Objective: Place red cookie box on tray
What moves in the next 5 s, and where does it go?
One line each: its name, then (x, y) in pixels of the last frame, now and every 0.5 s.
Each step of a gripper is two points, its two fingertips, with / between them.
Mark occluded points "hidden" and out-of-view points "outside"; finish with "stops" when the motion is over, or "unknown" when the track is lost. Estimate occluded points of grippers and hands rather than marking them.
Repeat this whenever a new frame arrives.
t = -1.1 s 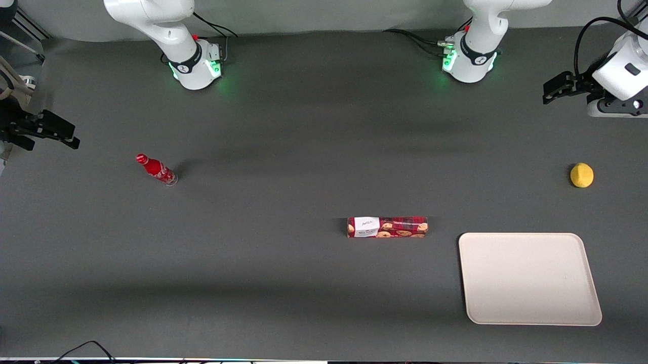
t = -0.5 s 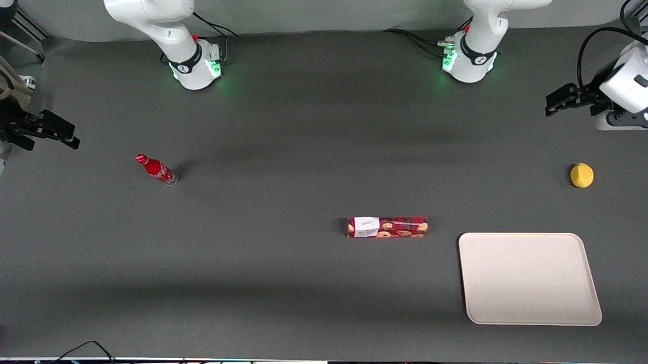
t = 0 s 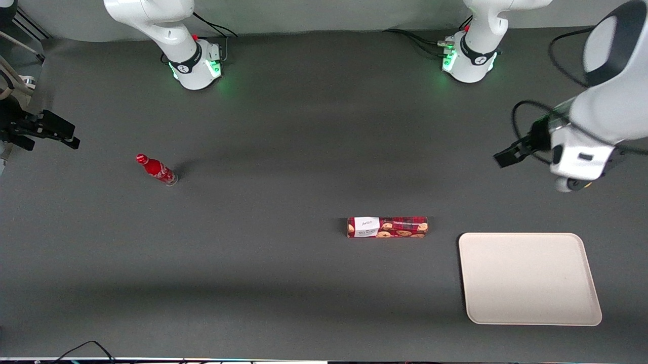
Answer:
red cookie box: (388, 227) (388, 227) (388, 227) (388, 227) (388, 227) (395, 225) (443, 225) (530, 214) (577, 228) (594, 246) (589, 253)
gripper: (500, 157)/(532, 137) (442, 200)/(454, 168) (405, 230)/(411, 200) (397, 241)/(403, 214) (392, 232)/(397, 216) (398, 229)/(399, 226) (449, 232)/(450, 229) (536, 218)/(540, 216) (603, 229)/(608, 229) (588, 255)/(592, 255) (583, 262)/(595, 262)

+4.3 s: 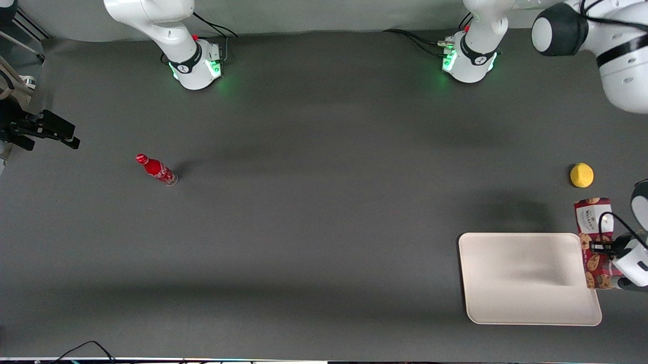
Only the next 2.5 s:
red cookie box: (596, 244) (591, 250) (586, 257) stops
gripper: (597, 248)/(602, 248) (584, 260)/(588, 261) (595, 252)/(626, 254) (637, 204)/outside (592, 130)/(635, 132) unknown

